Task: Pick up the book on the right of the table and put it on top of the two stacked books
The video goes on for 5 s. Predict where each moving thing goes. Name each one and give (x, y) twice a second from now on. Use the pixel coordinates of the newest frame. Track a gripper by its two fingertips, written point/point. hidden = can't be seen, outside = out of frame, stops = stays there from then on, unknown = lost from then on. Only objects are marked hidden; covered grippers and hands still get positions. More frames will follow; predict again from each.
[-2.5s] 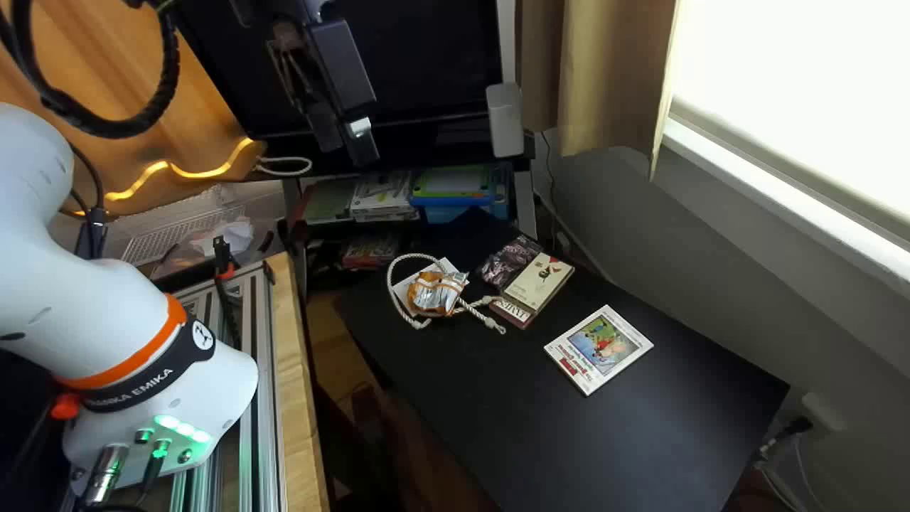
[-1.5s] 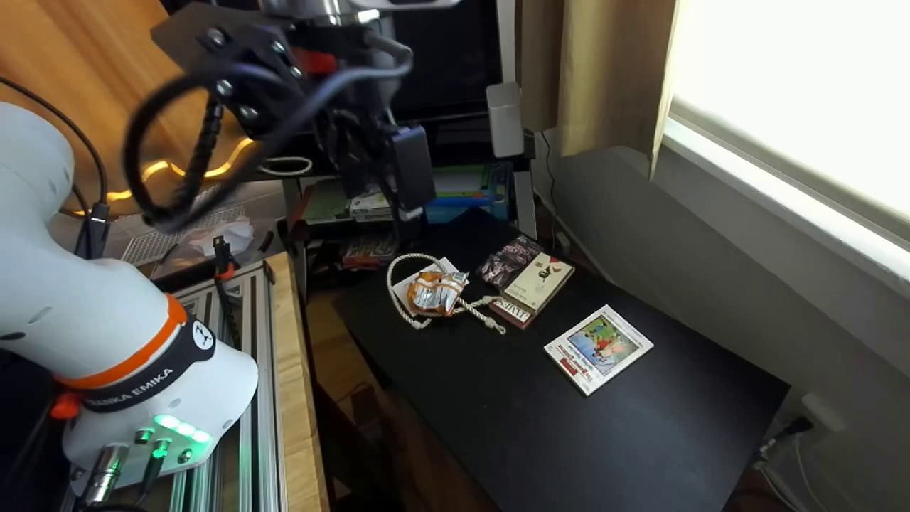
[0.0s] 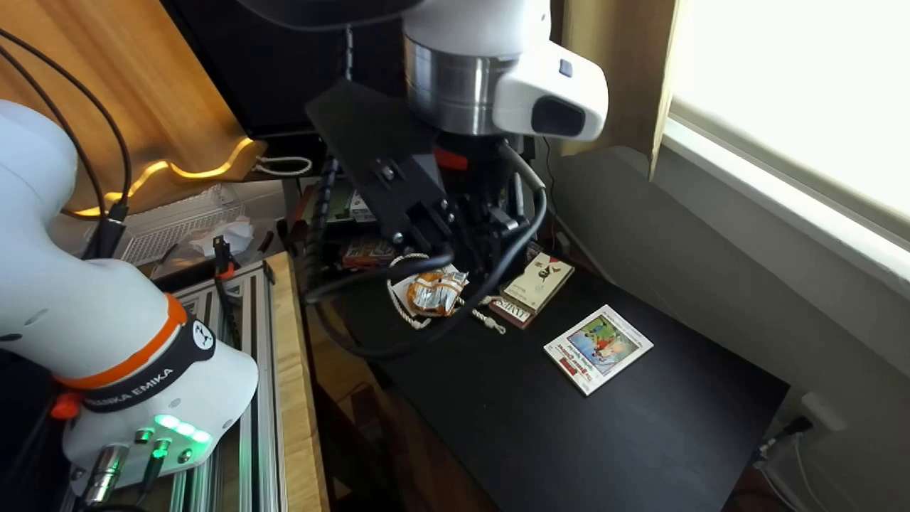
gripper: (485, 288)/(441, 233) (542, 328)/(518, 276) (568, 338)/(547, 293) (568, 351)/(548, 308) (567, 368)/(547, 324) (569, 396)/(549, 352) (587, 403)/(565, 361) (600, 398)/(576, 359) (598, 399)/(574, 361) (594, 396)/(579, 371) (592, 390)/(584, 377)

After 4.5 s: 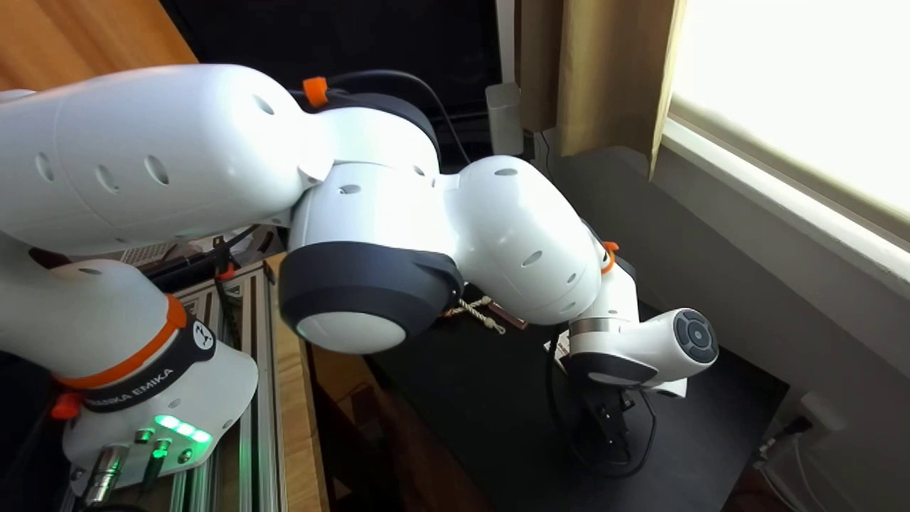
gripper: (594, 395)/(579, 372) (592, 389)/(584, 377) (590, 385)/(589, 384) (589, 385)/(589, 383) (600, 382)/(585, 358) (602, 357)/(579, 321) (595, 354)/(573, 322) (597, 352)/(573, 324) (602, 347)/(578, 321) stops

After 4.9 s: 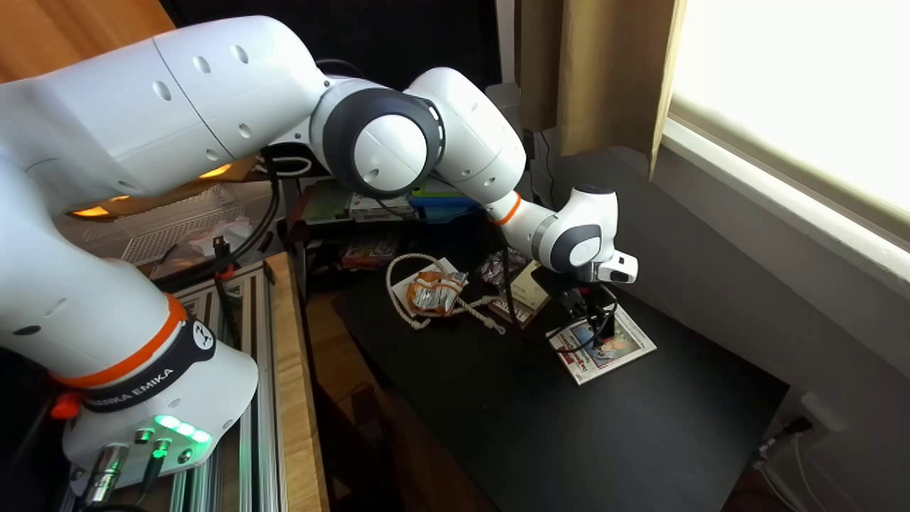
white book with colorful picture: (600, 343) (605, 346) (611, 354) (615, 356) (620, 357) (622, 348) (618, 333) (612, 320) (601, 319) stops
gripper: (599, 345)/(575, 322) (596, 345)/(576, 327) (588, 343)/(582, 337) (588, 340)/(586, 338) (591, 341)/(590, 339) (596, 333)/(594, 332) (593, 317)/(591, 315) (593, 298)/(591, 296) (586, 284)/(584, 282) (575, 287)/(570, 281) (581, 308)/(560, 289)

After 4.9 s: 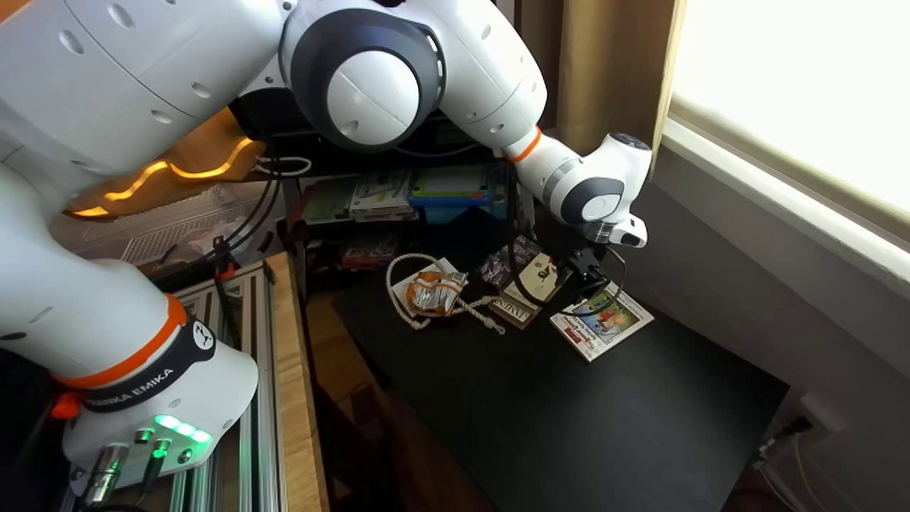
gripper: (577, 303)/(561, 287) (595, 316)/(565, 296) (606, 319)/(575, 303) (607, 316)/(576, 300) (602, 315)/(572, 298) (600, 324)/(571, 306) (595, 324)/(567, 305) (590, 330)/(564, 312) (581, 327)/(570, 319) (578, 324)/(575, 321) (584, 319)/(581, 317)

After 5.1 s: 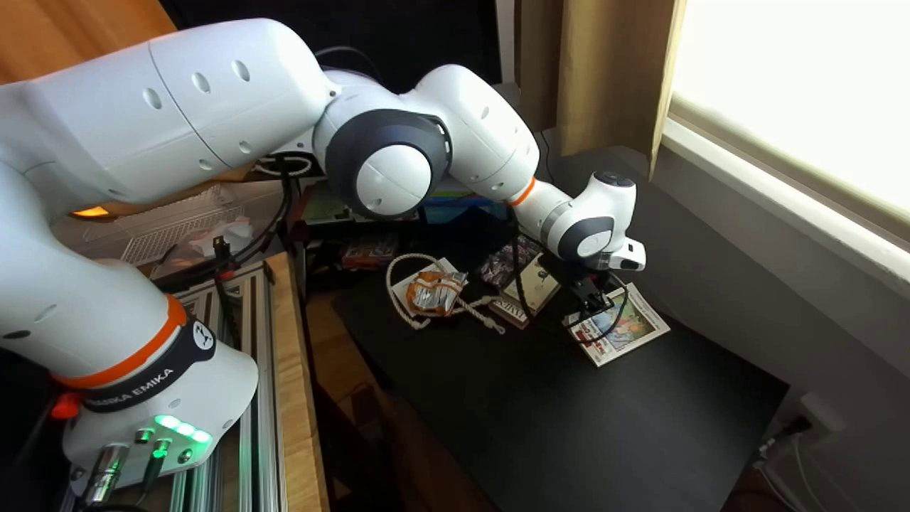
white book with colorful picture: (616, 323) (609, 306) (601, 286) (583, 280) (576, 283) (573, 281) (547, 269) (547, 274) (546, 280) stops
gripper: (585, 318)/(582, 315) (583, 299)/(580, 297) (591, 281)/(588, 279) (572, 272)/(569, 270) (561, 272)/(558, 270) (559, 270)/(555, 268) (531, 257)/(528, 255) (518, 275)/(515, 273) (520, 279)/(505, 271) (529, 272)/(499, 257) (547, 262)/(513, 251)

